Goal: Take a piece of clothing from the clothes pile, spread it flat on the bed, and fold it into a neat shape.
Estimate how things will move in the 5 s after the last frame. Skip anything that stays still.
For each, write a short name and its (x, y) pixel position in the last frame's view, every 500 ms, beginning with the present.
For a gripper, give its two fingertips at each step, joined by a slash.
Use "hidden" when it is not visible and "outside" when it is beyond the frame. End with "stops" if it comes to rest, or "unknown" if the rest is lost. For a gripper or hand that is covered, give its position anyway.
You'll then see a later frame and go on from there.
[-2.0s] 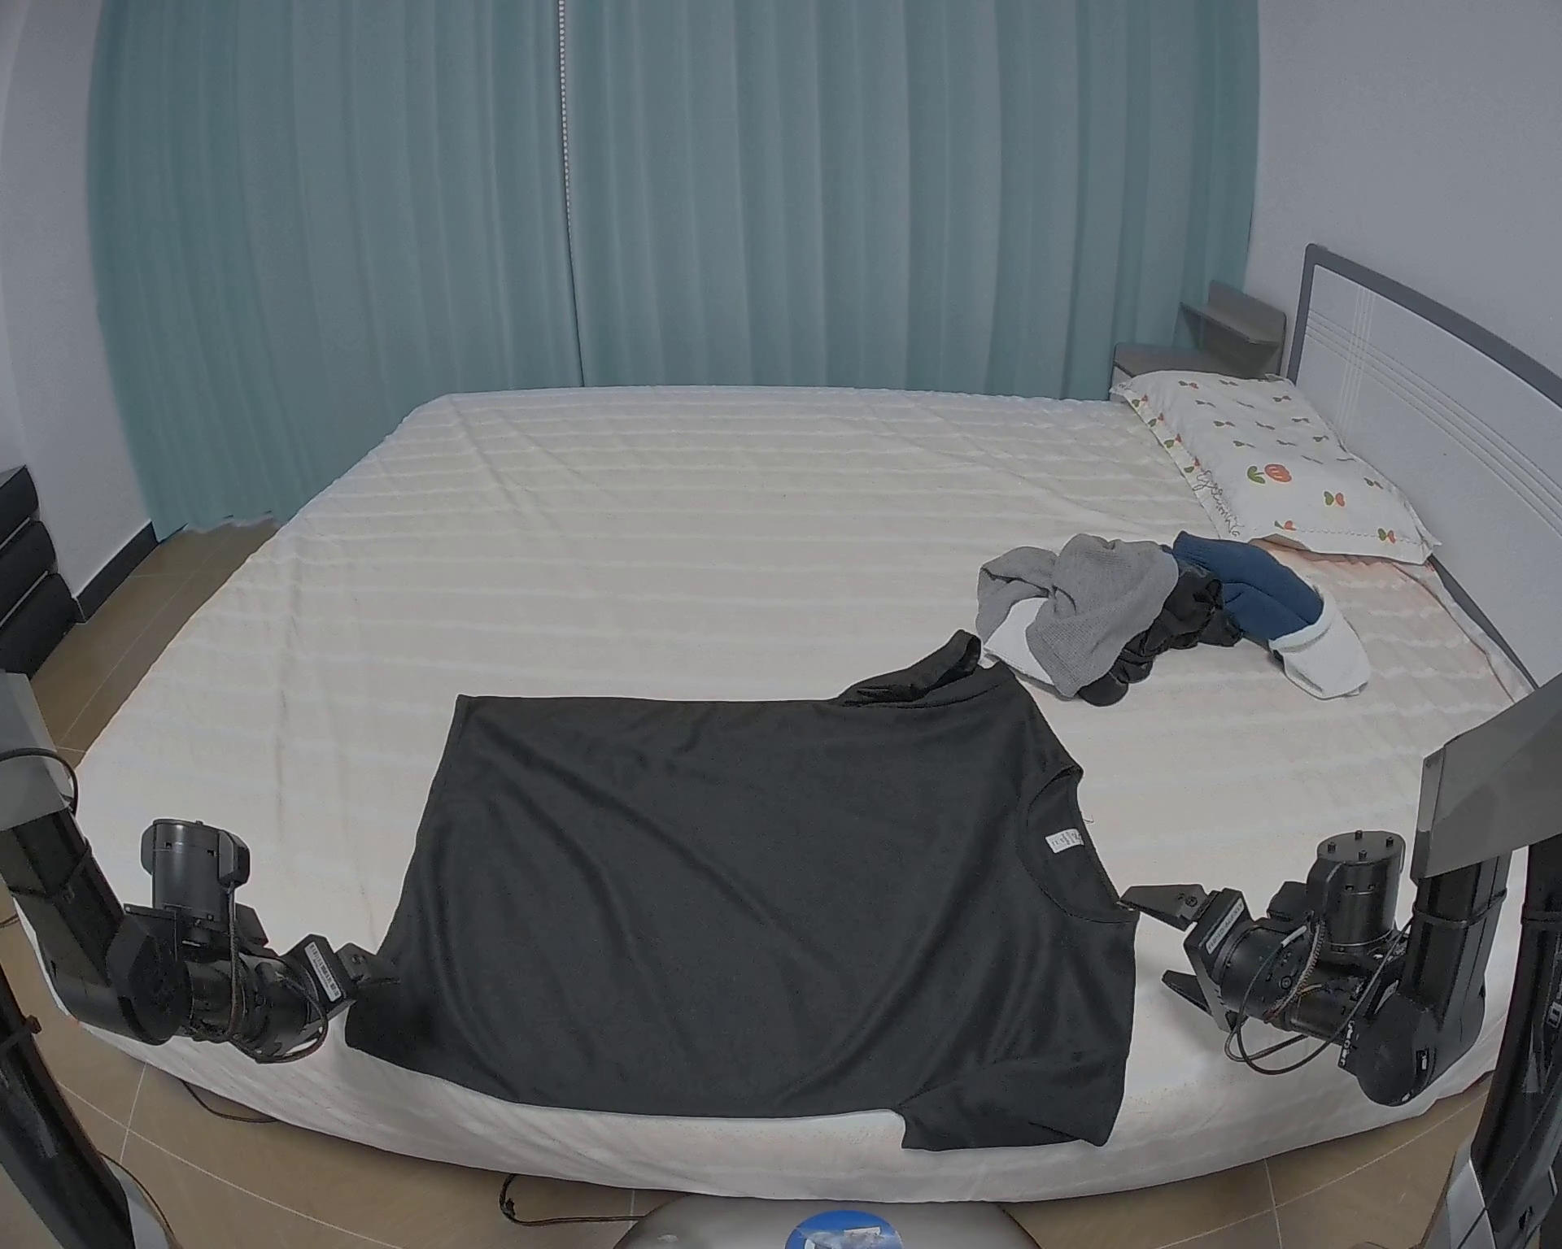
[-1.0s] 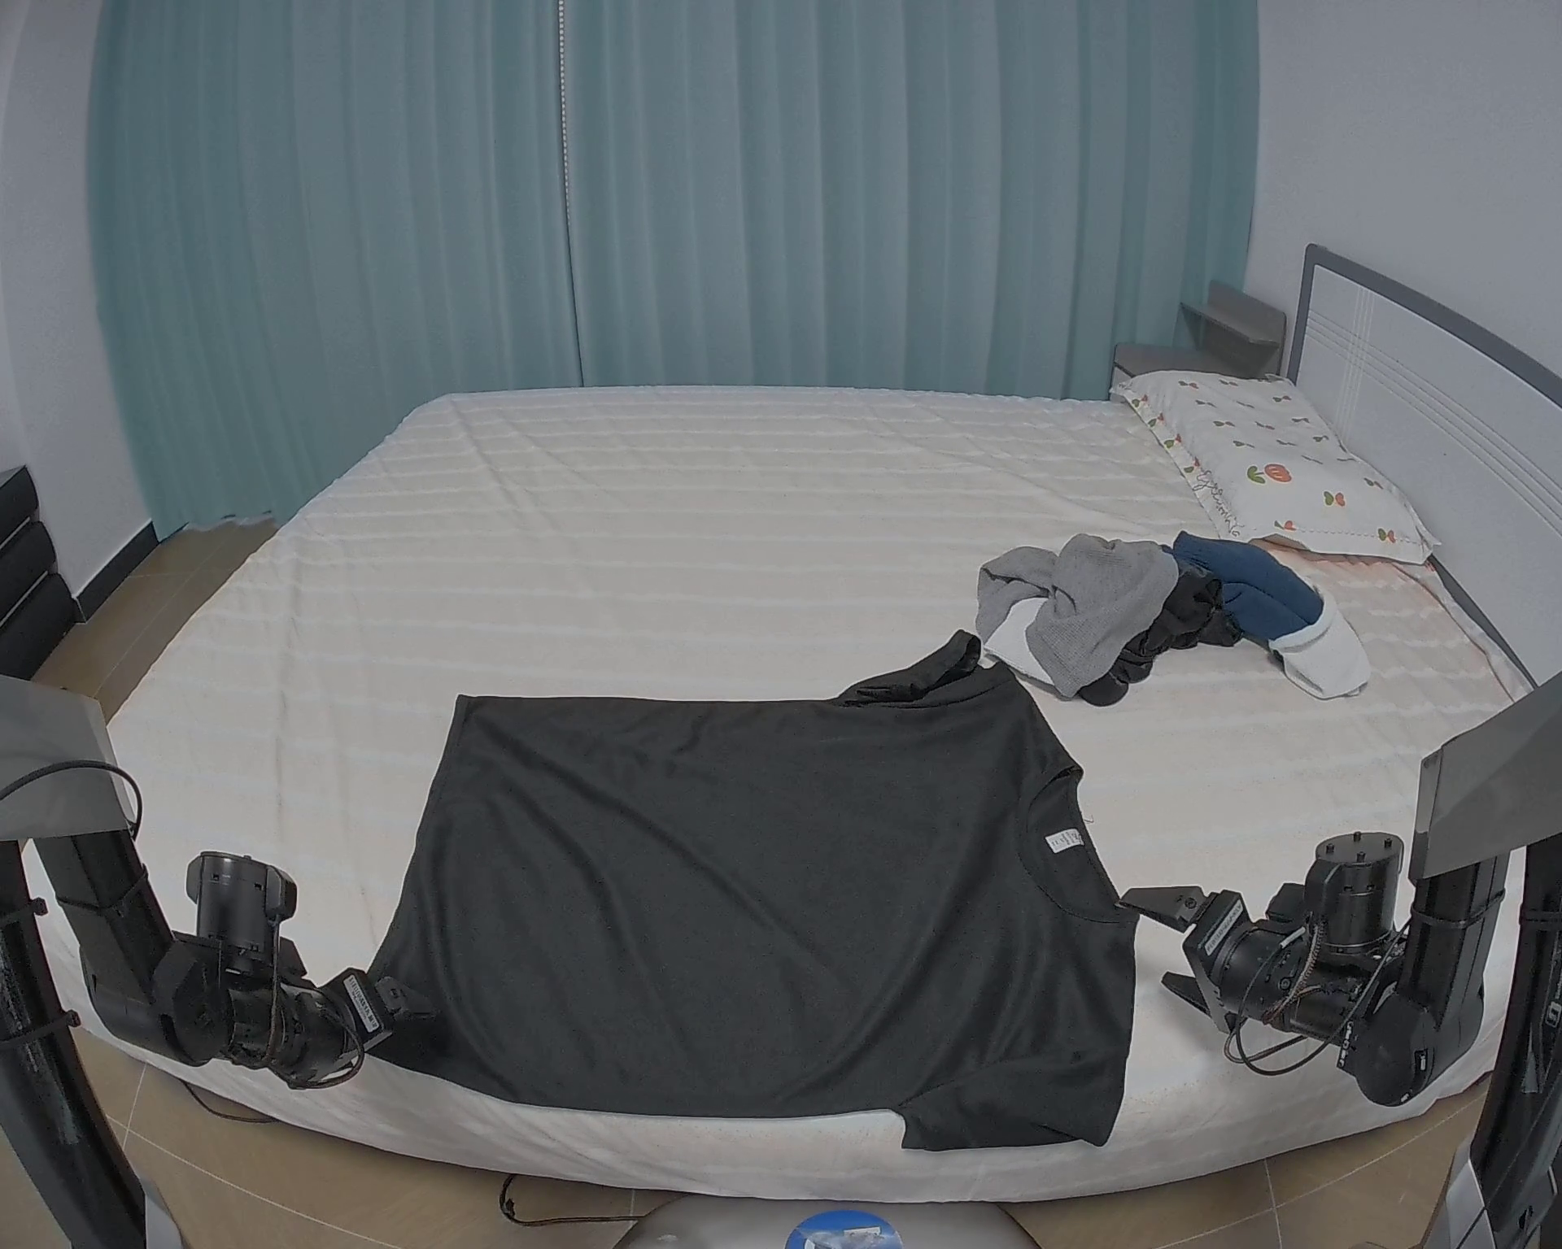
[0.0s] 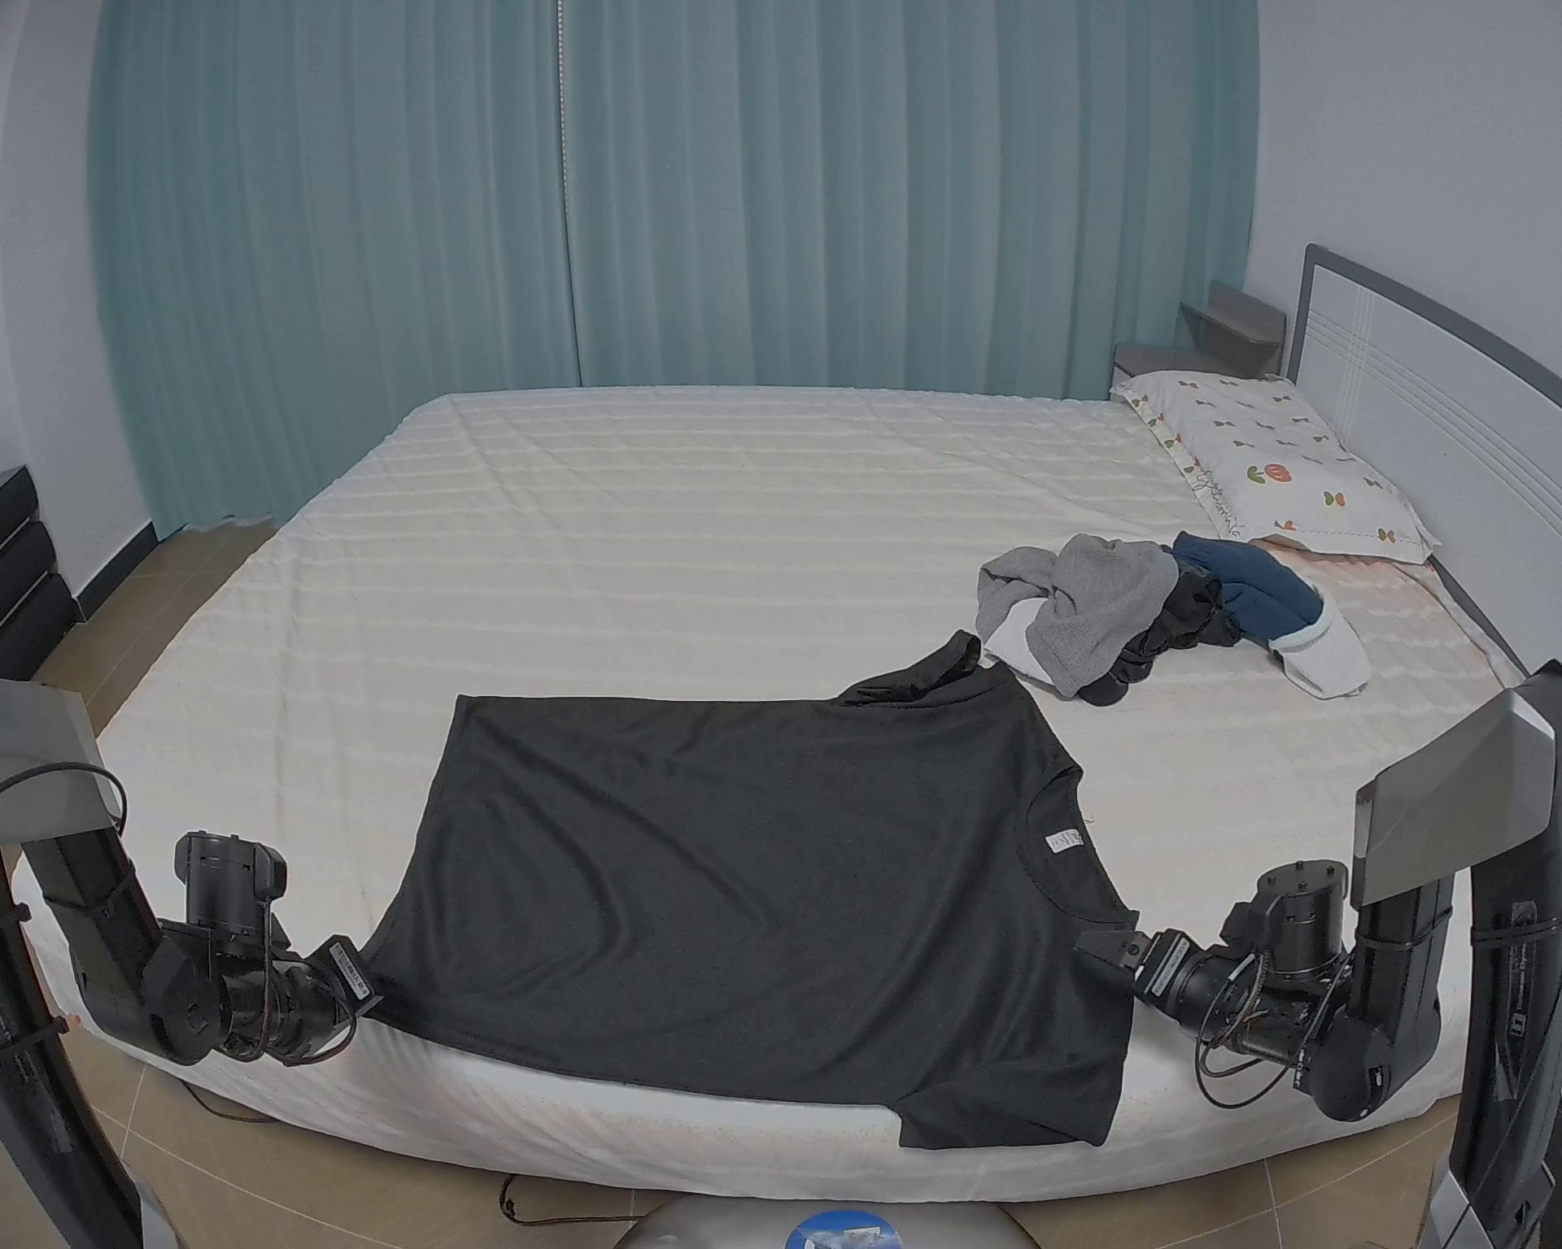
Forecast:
black T-shirt: (769, 890) (769, 888) (765, 867) (761, 845) (757, 834) (756, 832) (761, 832) (761, 833) (762, 847) (769, 879) (771, 905)
robot's left gripper: (370, 1003)/(375, 999) (369, 994)/(374, 990) (371, 981)/(376, 976) (376, 974)/(380, 969) (378, 976)/(383, 971) (380, 977)/(384, 972) (380, 978)/(385, 974) (381, 979)/(385, 975) (382, 984)/(386, 980) (377, 1006)/(383, 1002) (367, 1050)/(373, 1048)
robot's right gripper: (1086, 930)/(1149, 981) (1096, 966)/(1111, 975) (1096, 892)/(1100, 895) (1074, 802)/(1078, 805) (1060, 788)/(1070, 795) (1060, 802)/(1128, 848) (1033, 921)/(1104, 956) (994, 922)/(1068, 953) (1055, 973)/(1059, 974) (1125, 1039)/(1129, 1040) (1160, 1079)/(1165, 1080)

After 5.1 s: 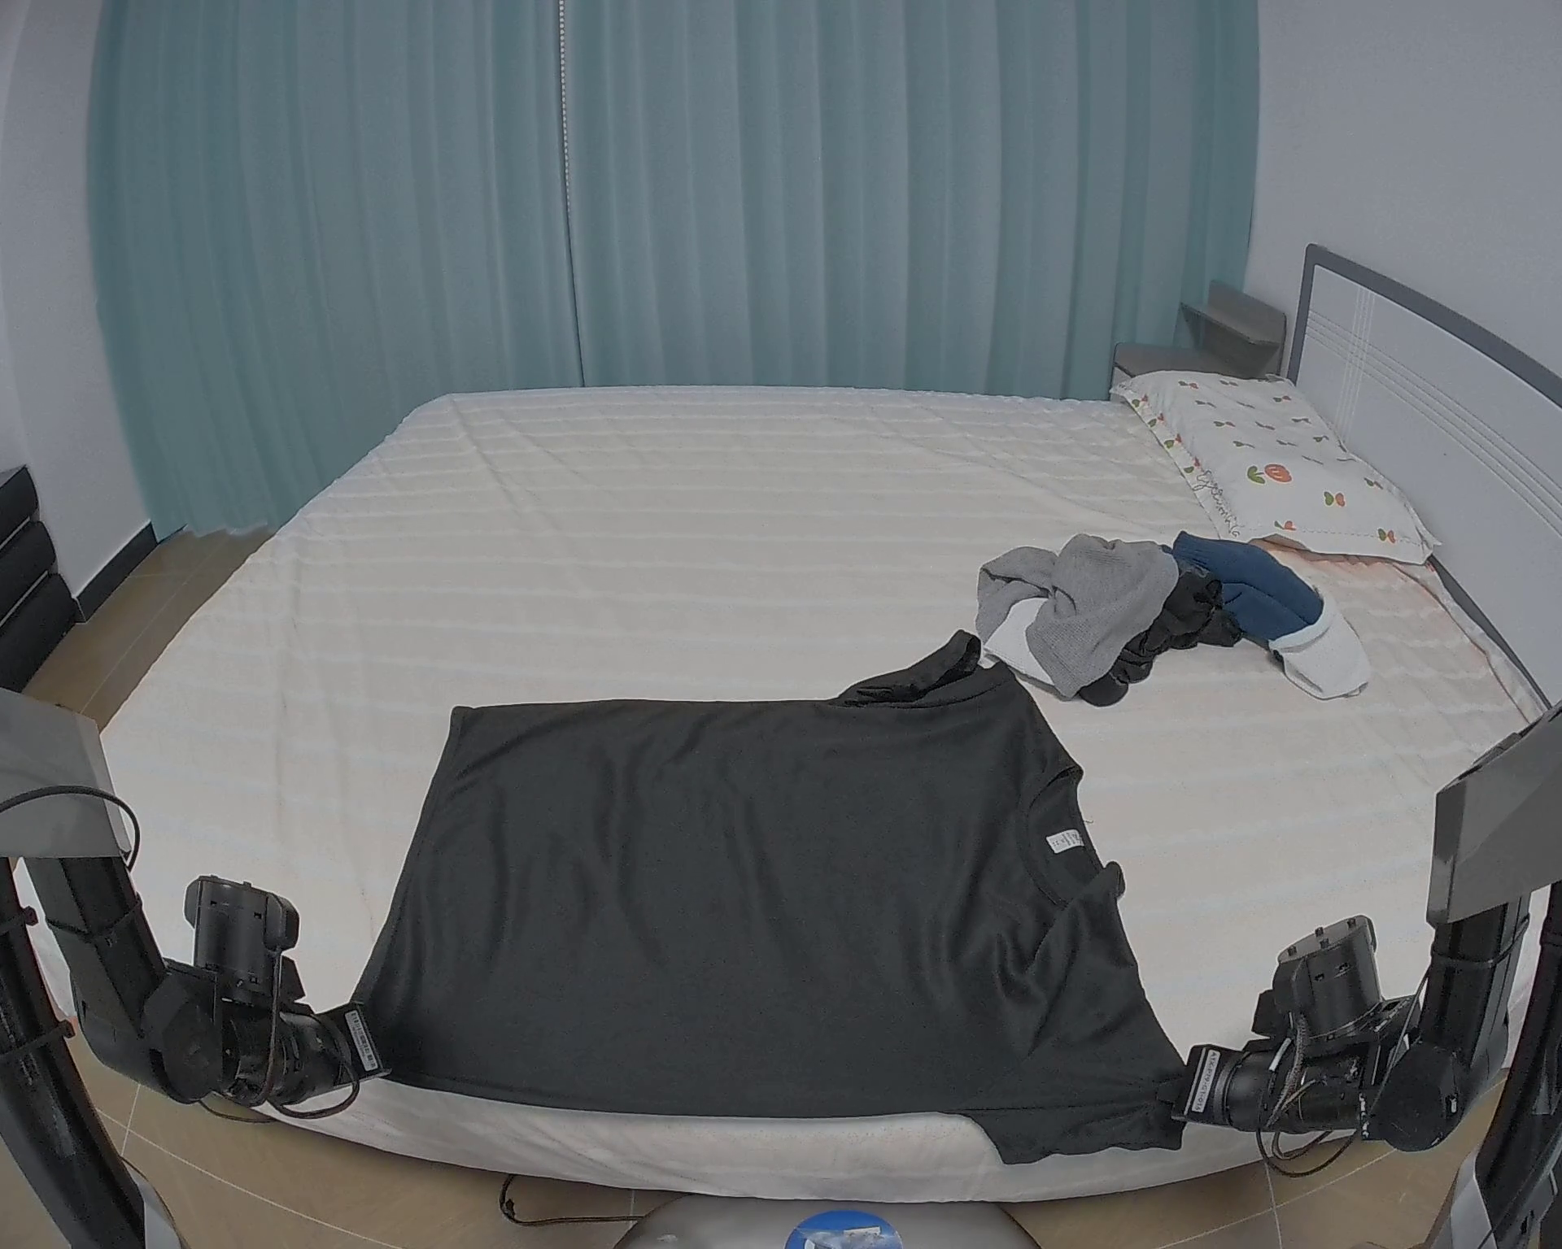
black T-shirt: (771, 910) (774, 944) (774, 965) (777, 951) (782, 913) (786, 884) (785, 889) (784, 894) (783, 897) (781, 890) (778, 885)
robot's left gripper: (366, 1058)/(372, 1056) (356, 1105)/(364, 1104) (349, 1134)/(356, 1135) (348, 1061)/(355, 1060) (350, 961)/(356, 958) (348, 916)/(355, 913) (343, 936)/(349, 934) (331, 964)/(338, 962) (350, 938)/(357, 936) (379, 920)/(385, 918) (393, 915)/(398, 913)
robot's right gripper: (1170, 1080)/(1174, 1081) (1206, 1122)/(1212, 1122) (1213, 1147)/(1218, 1147) (1195, 1109)/(1200, 1109) (1188, 961)/(1193, 963) (1203, 904)/(1208, 906) (1217, 968)/(1221, 969) (1215, 962)/(1219, 964) (1180, 927)/(1185, 929) (1153, 888)/(1158, 890) (1139, 861)/(1143, 864)

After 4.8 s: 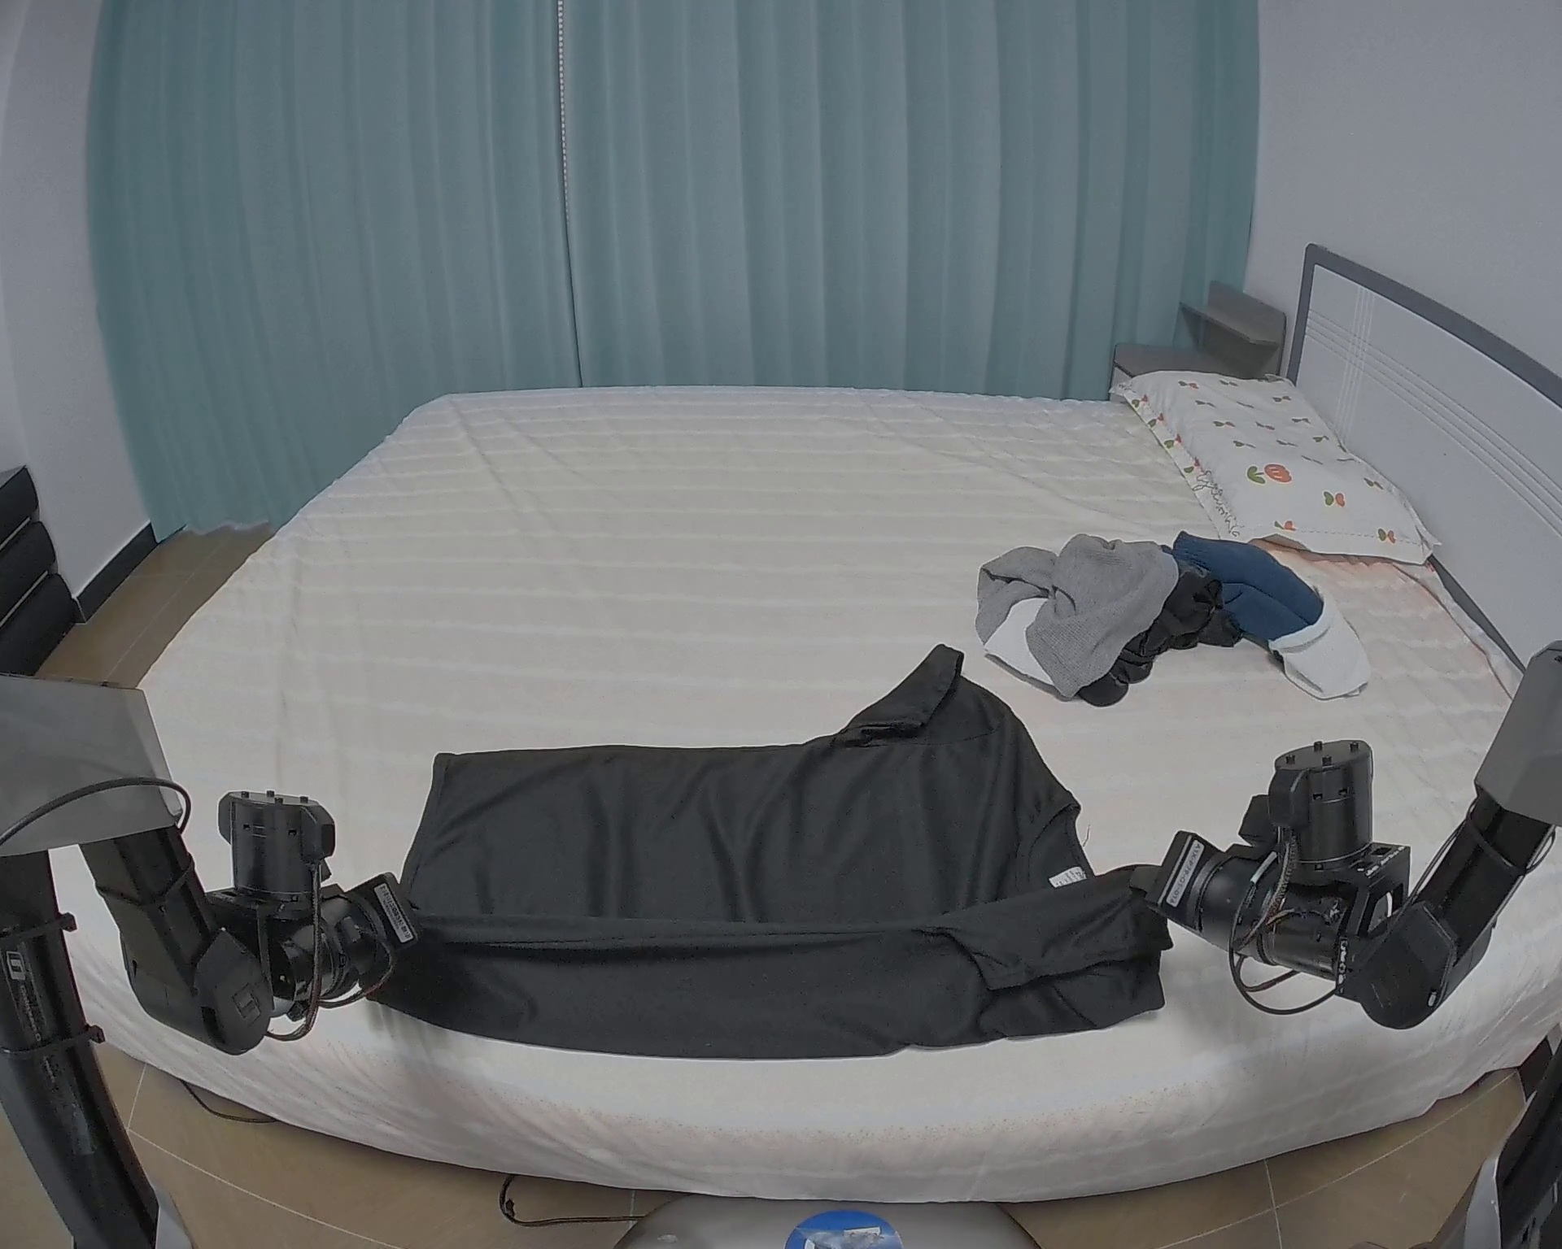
robot's left gripper: (390, 914)/(396, 911) (401, 915)/(408, 911) (379, 936)/(457, 884) (376, 919)/(434, 846) (383, 930)/(437, 854) (387, 942)/(442, 866) (388, 943)/(442, 867) (388, 943)/(442, 868) (388, 944)/(443, 868) (388, 943)/(443, 868) (367, 910)/(420, 831)
robot's right gripper: (1144, 864)/(1148, 867) (1121, 862)/(1125, 865) (1070, 827)/(1141, 882) (1062, 867)/(1128, 939) (1013, 883)/(1082, 957) (1011, 883)/(1080, 955) (1052, 916)/(1056, 920) (1072, 915)/(1076, 920) (1060, 950)/(1066, 956) (1042, 930)/(1124, 998) (1088, 828)/(1156, 902)

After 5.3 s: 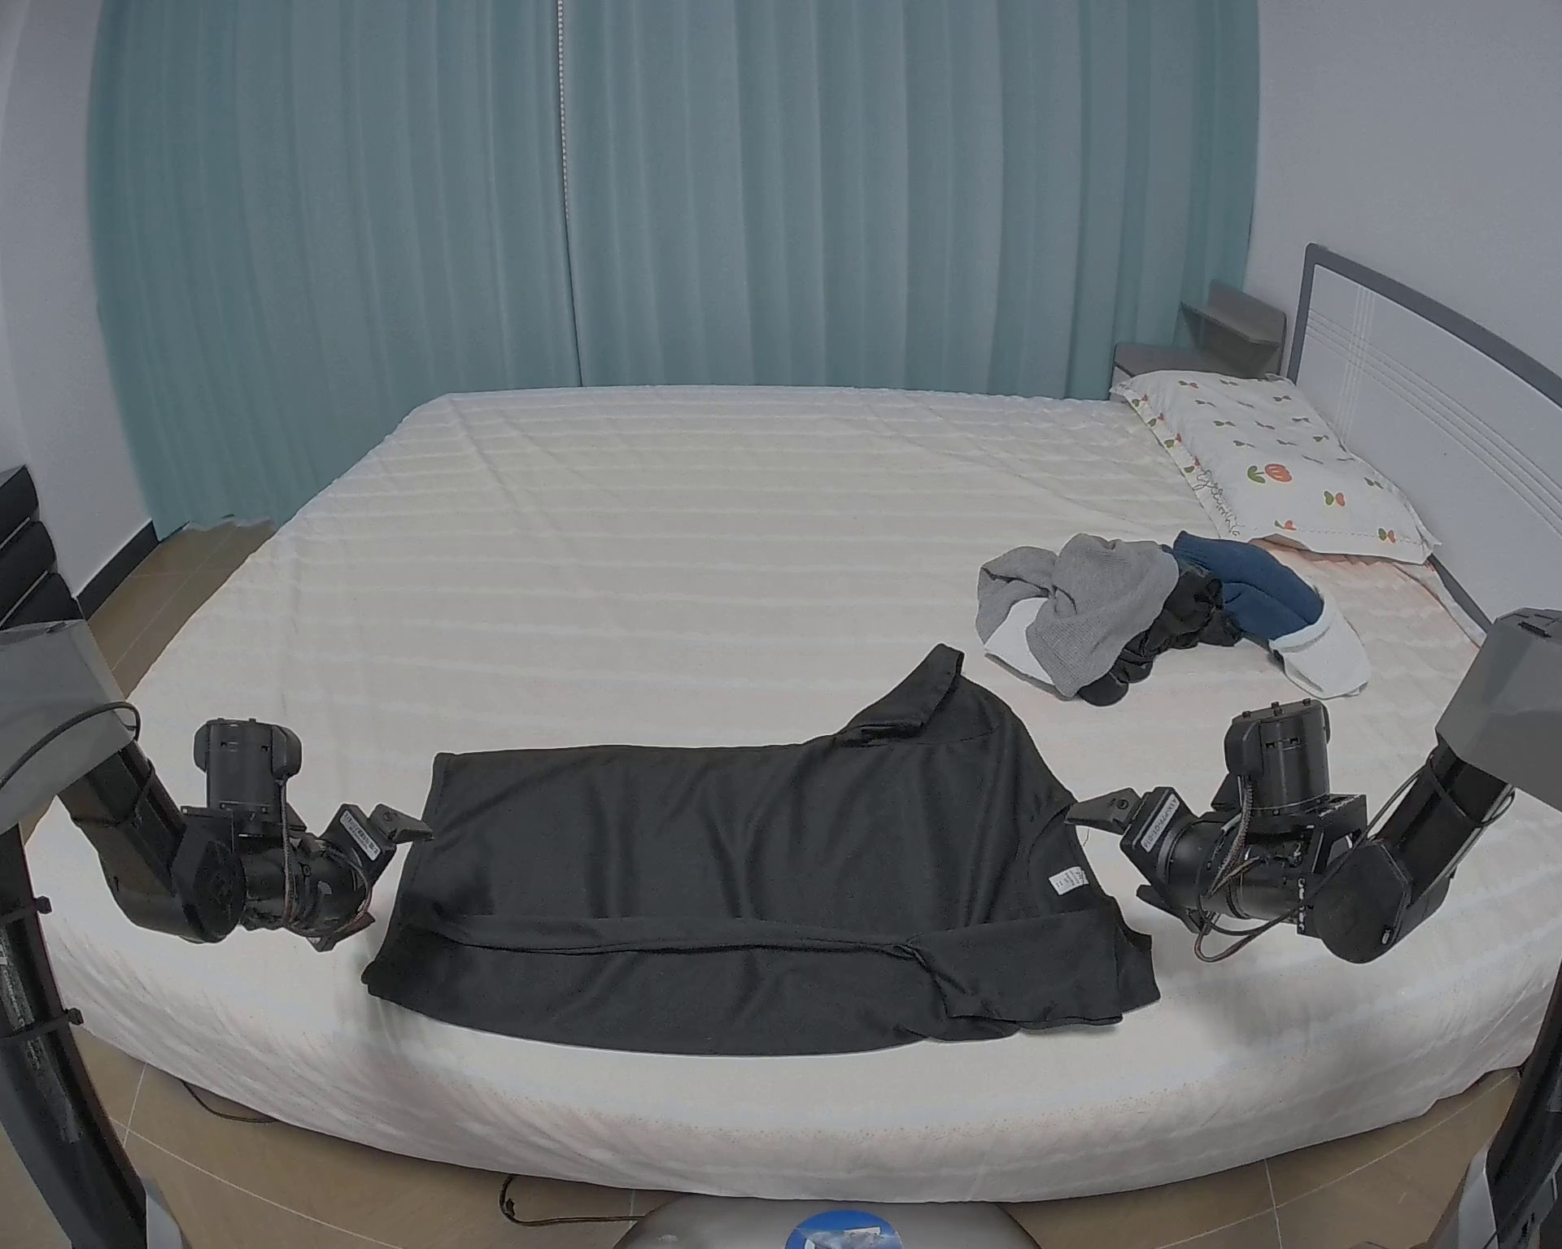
robot's left gripper: (369, 915)/(426, 835) (394, 903)/(451, 821) (399, 922)/(458, 853) (413, 890)/(417, 886) (398, 880)/(401, 876) (398, 887)/(401, 883) (398, 887)/(401, 883) (398, 886)/(401, 882) (398, 885)/(401, 881) (391, 882)/(394, 878) (381, 874)/(384, 869)
robot's right gripper: (1077, 804)/(1142, 879) (1090, 815)/(1142, 891) (1106, 850)/(1156, 925) (1107, 852)/(1158, 927) (1095, 836)/(1153, 899) (1060, 861)/(1130, 901) (1041, 873)/(1111, 903) (1077, 892)/(1080, 894) (1094, 860)/(1097, 862) (1100, 820)/(1103, 822) (1122, 812)/(1125, 814)

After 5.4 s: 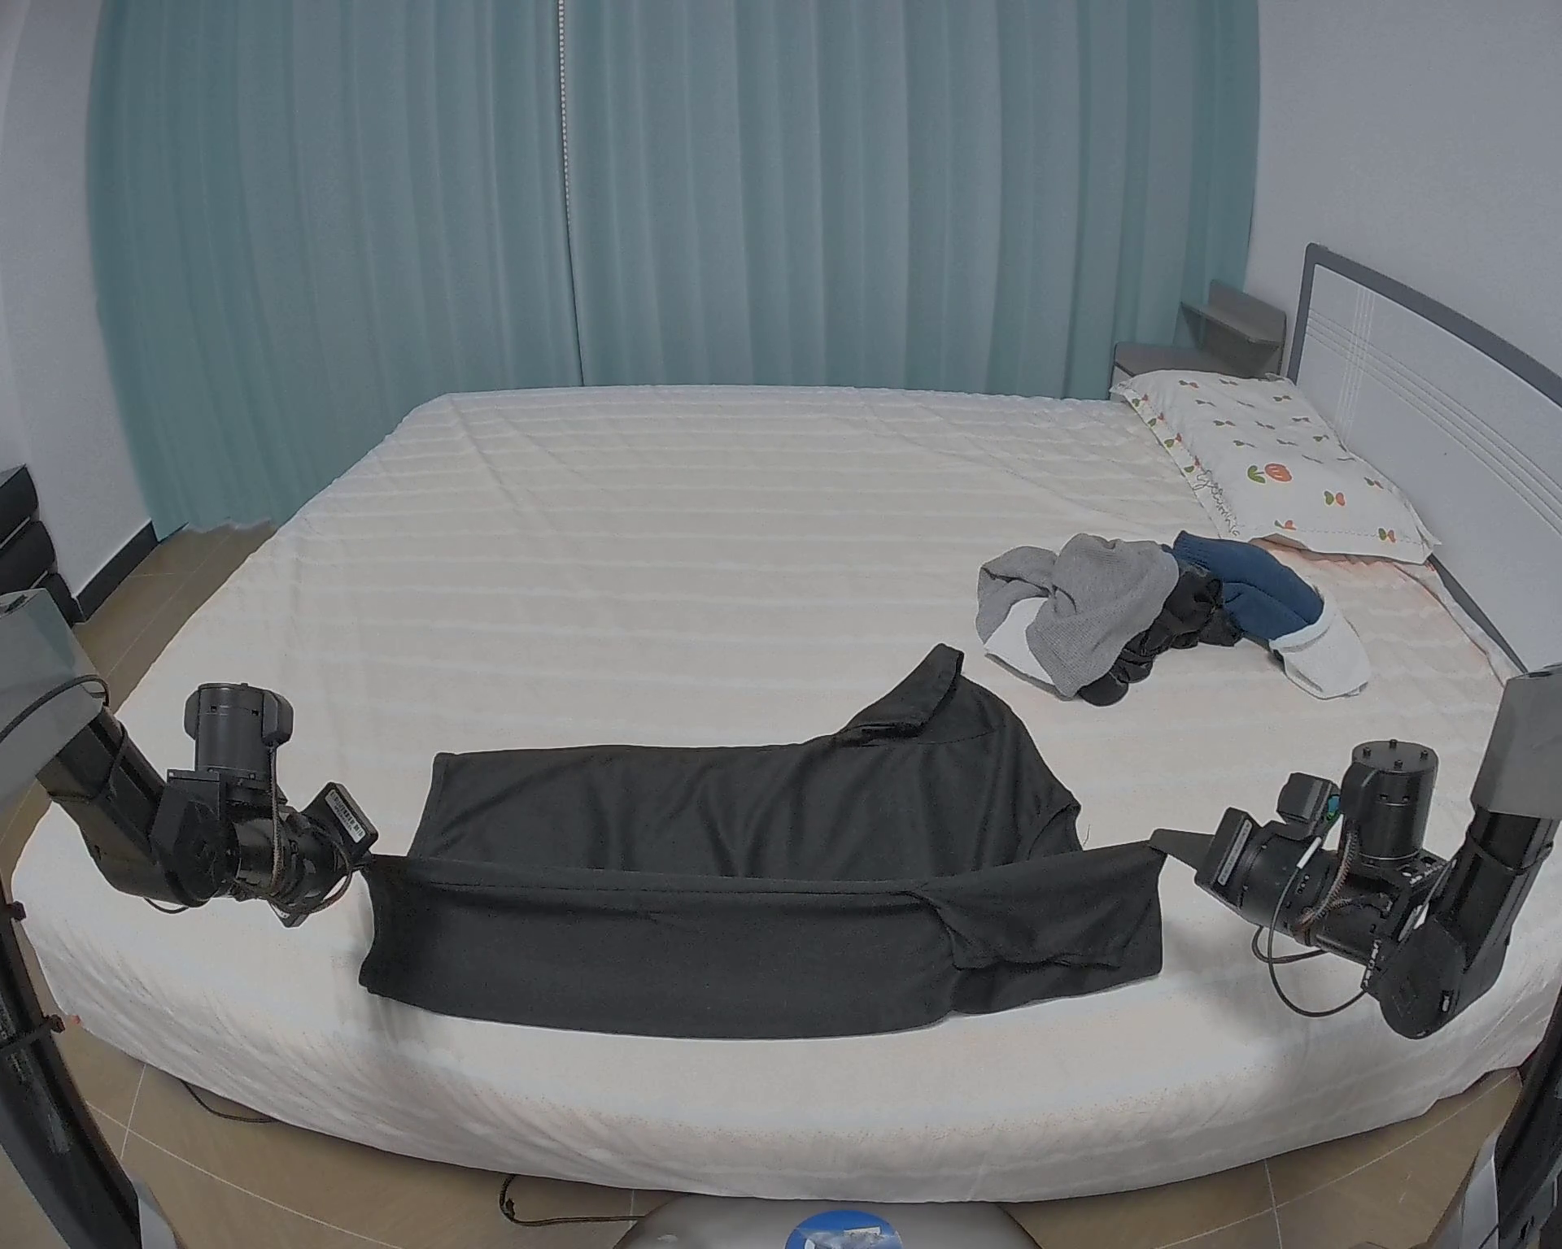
black T-shirt: (771, 873) (774, 879) (776, 882) (774, 880) (771, 878) (770, 878) (769, 878) (772, 879) (786, 883) (798, 897) (798, 914)
robot's left gripper: (362, 860)/(365, 856) (341, 873)/(346, 870) (341, 879)/(345, 875) (354, 870)/(358, 867) (392, 868)/(396, 865) (403, 879)/(409, 874) (367, 921)/(439, 854) (350, 927)/(418, 854) (346, 926)/(412, 852) (357, 927)/(422, 849) (368, 850)/(432, 769)
robot's right gripper: (1164, 826)/(1167, 829) (1203, 860)/(1206, 863) (1218, 891)/(1221, 893) (1174, 855)/(1178, 857) (1128, 849)/(1132, 851) (1114, 861)/(1118, 863) (1083, 822)/(1132, 884) (1110, 787)/(1133, 874) (1111, 789)/(1134, 877) (1138, 759)/(1156, 847) (1121, 777)/(1142, 862)

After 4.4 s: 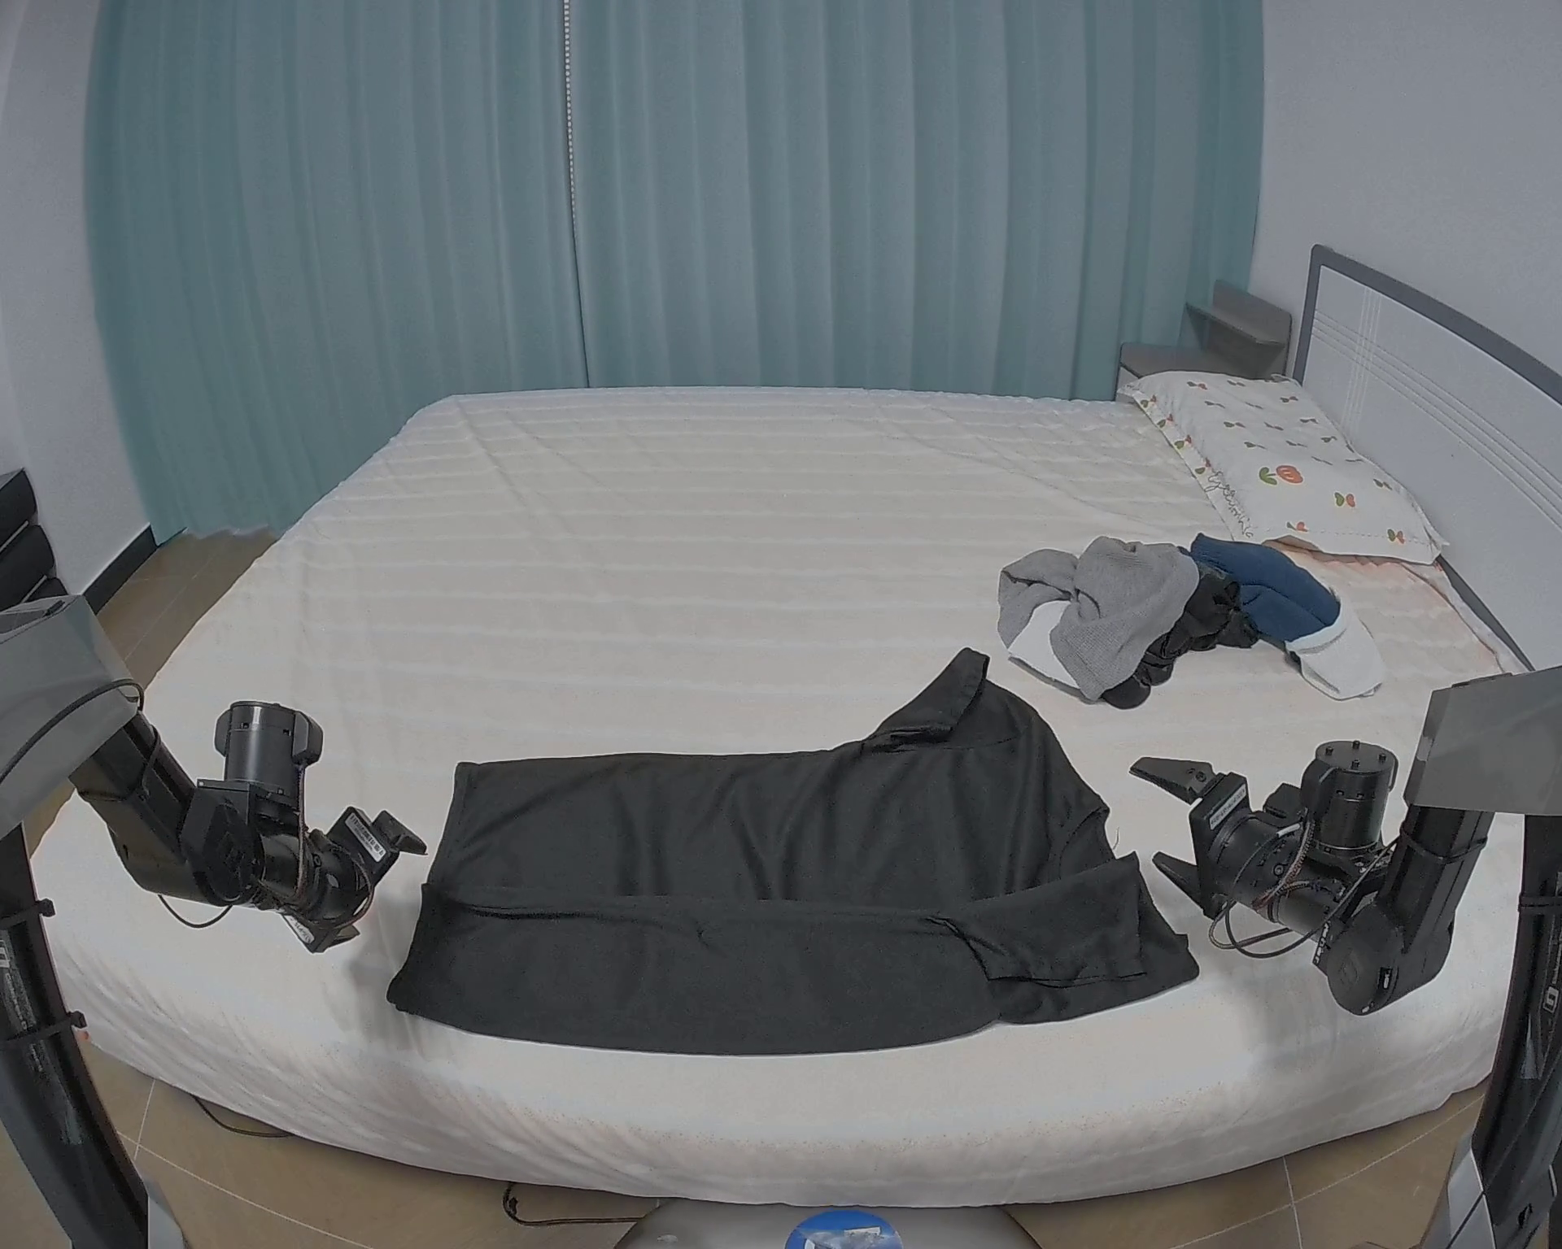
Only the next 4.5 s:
black T-shirt: (798, 886) (798, 912) (798, 920) (798, 920) (798, 920) (797, 919) (795, 917) (791, 916) stops
robot's left gripper: (356, 929)/(421, 851) (364, 869)/(428, 789) (417, 787)/(478, 714) (437, 784)/(502, 729) (440, 798)/(506, 748) (460, 787)/(464, 784) (449, 772)/(453, 768) (438, 766)/(442, 762) (420, 751)/(424, 747) (416, 746)/(420, 742)
robot's right gripper: (1140, 758)/(1159, 846) (1124, 774)/(1144, 860) (1112, 786)/(1135, 871) (1099, 804)/(1128, 884) (1100, 808)/(1128, 888) (1141, 761)/(1169, 842) (1073, 695)/(1137, 748) (1015, 701)/(1088, 741) (1006, 683)/(1074, 728) (1003, 693)/(1060, 730)

